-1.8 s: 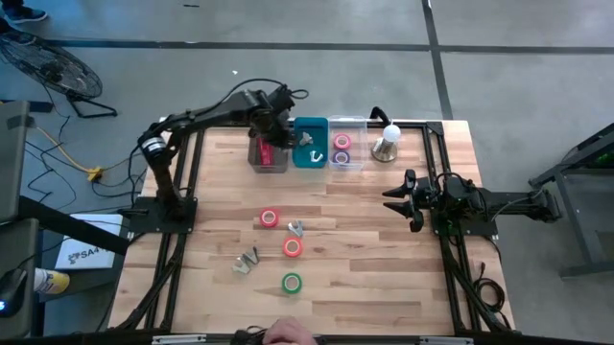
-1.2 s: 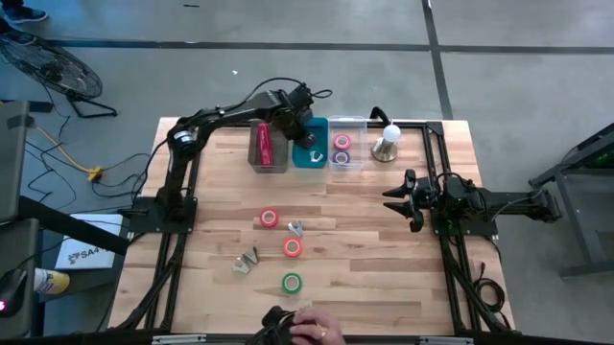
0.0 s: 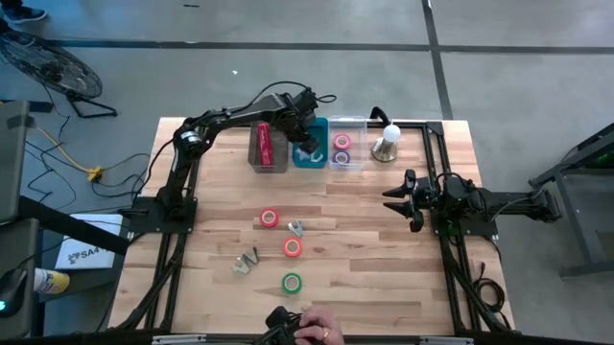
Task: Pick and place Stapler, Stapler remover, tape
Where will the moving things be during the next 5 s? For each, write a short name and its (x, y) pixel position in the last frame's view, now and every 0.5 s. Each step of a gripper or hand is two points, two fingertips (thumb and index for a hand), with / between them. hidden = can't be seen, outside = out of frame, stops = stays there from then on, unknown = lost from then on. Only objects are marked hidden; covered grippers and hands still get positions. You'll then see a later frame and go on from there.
human hand: (300, 322)/(295, 334) (295, 331)/(294, 339) (290, 340)/(294, 343) outside outside outside outside outside outside outside outside
robot's left gripper: (301, 142)/(310, 149) (297, 142)/(309, 151) (282, 150)/(294, 158) (270, 160)/(283, 169) (257, 164)/(269, 173) (245, 190)/(258, 198) (252, 206)/(264, 213) (255, 209)/(267, 216) (254, 210)/(265, 217) (256, 213)/(258, 215) (263, 210)/(264, 212)

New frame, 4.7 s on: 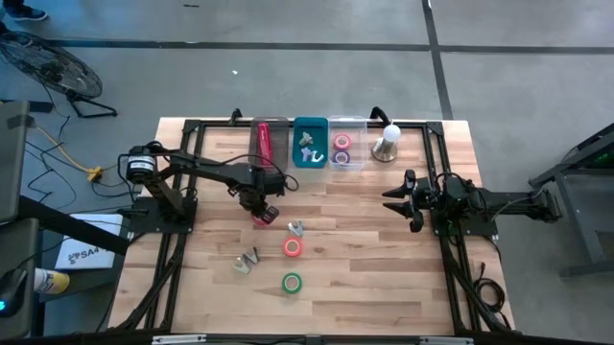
red tape roll: (261, 217) (278, 211) (288, 179) (297, 158) (295, 156) (303, 156) (317, 152) (330, 144) (342, 139) (353, 145) (355, 144)
robot's left gripper: (256, 214)/(258, 215) (272, 203)/(273, 204) (282, 173)/(283, 175) (288, 149)/(290, 151) (286, 153)/(287, 155) (296, 153)/(298, 155) (311, 150)/(312, 152) (327, 136)/(328, 138) (340, 131)/(341, 133) (354, 138)/(355, 140) (357, 137)/(357, 138)
robot's right gripper: (383, 204)/(382, 196) (383, 204)/(382, 196) (383, 204)/(382, 196) (383, 204)/(382, 196) (383, 204)/(382, 196) (383, 204)/(382, 196) (383, 204)/(382, 196) (385, 208)/(383, 200) (380, 176)/(381, 167) (363, 160)/(364, 150) (354, 161)/(354, 149)

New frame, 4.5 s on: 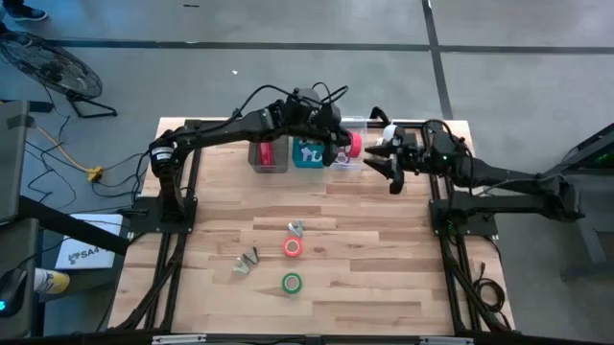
red tape roll: (353, 145) (355, 144) (356, 144) (358, 142) (361, 138) (364, 134) (362, 130) (354, 130) (347, 134) (343, 138) (343, 139)
robot's left gripper: (354, 138)/(355, 140) (357, 137)/(357, 138) (358, 137)/(358, 139) (359, 136)/(359, 138) (354, 132)/(355, 140) (317, 111)/(325, 127) (286, 111)/(296, 125) (276, 105)/(284, 119) (263, 97)/(272, 110) stops
robot's right gripper: (363, 160)/(364, 150) (354, 161)/(354, 149) (349, 159)/(348, 148) (352, 150)/(352, 148) (352, 151)/(352, 149) (355, 148)/(355, 146) (354, 135)/(354, 133) (347, 130)/(348, 128) (348, 141)/(349, 140) (340, 134)/(342, 133) (337, 143)/(338, 142)

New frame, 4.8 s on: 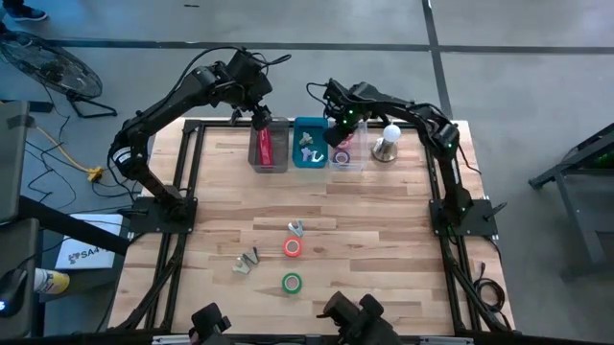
robot's left gripper: (261, 99)/(269, 112) (261, 99)/(268, 113) (261, 99)/(268, 113) (261, 99)/(268, 113) (261, 99)/(268, 113) (261, 99)/(268, 113) (261, 99)/(268, 113) (261, 99)/(268, 113) (261, 99)/(268, 113) (254, 96)/(262, 110) (237, 110)/(246, 123)
robot's right gripper: (338, 138)/(340, 137) (336, 143)/(338, 142) (337, 142)/(338, 141) (336, 144)/(338, 142) (335, 144)/(338, 142) (336, 144)/(341, 141) (337, 144)/(343, 139) (338, 144)/(344, 139) (337, 135)/(343, 130) (331, 131)/(337, 125) (328, 135)/(333, 128)

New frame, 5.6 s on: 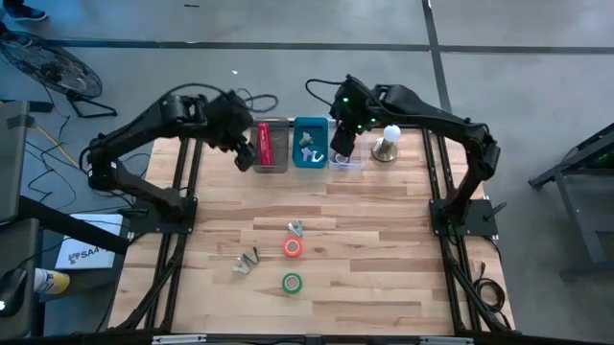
orange tape roll: (293, 247) (293, 247) (293, 247) (293, 247) (293, 247) hidden hidden hidden hidden (340, 109) (348, 99)
robot's left gripper: (247, 140)/(256, 153) (263, 176)/(275, 189) (275, 203)/(287, 215) (280, 226)/(292, 237) (280, 236)/(291, 247) (281, 243)/(288, 249) (284, 242)/(285, 243) (292, 204)/(293, 205) (303, 139)/(304, 141) (335, 98)/(337, 100) (347, 87)/(348, 90)
robot's right gripper: (335, 136)/(340, 128) (354, 125)/(358, 116) (379, 124)/(384, 114) (384, 123)/(389, 113) (385, 125)/(389, 114) (385, 125)/(389, 114) (385, 125)/(389, 114) (382, 122)/(386, 111) (375, 119)/(378, 107) (364, 116)/(366, 104) (360, 116)/(360, 103)

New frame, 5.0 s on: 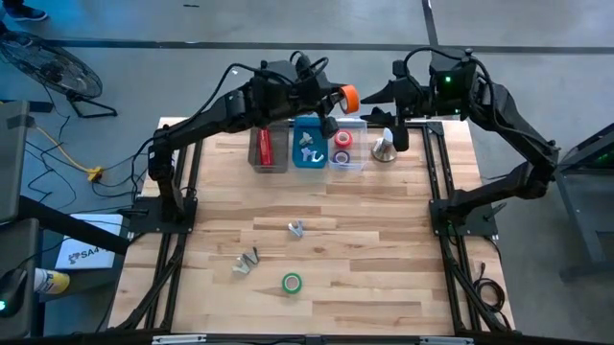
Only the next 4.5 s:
robot's left gripper: (347, 87)/(348, 90) (349, 86)/(350, 89) (350, 86)/(351, 89) (347, 84)/(350, 90) (309, 68)/(317, 84) (271, 78)/(279, 92) (266, 74)/(273, 87) stops
robot's right gripper: (360, 116)/(360, 103) (348, 119)/(347, 105) (346, 114)/(346, 109) (347, 109)/(347, 106) (354, 103)/(354, 100) (342, 115)/(343, 114) (339, 142)/(340, 141) (340, 155)/(341, 153) (335, 157)/(336, 155) (338, 160)/(340, 159)

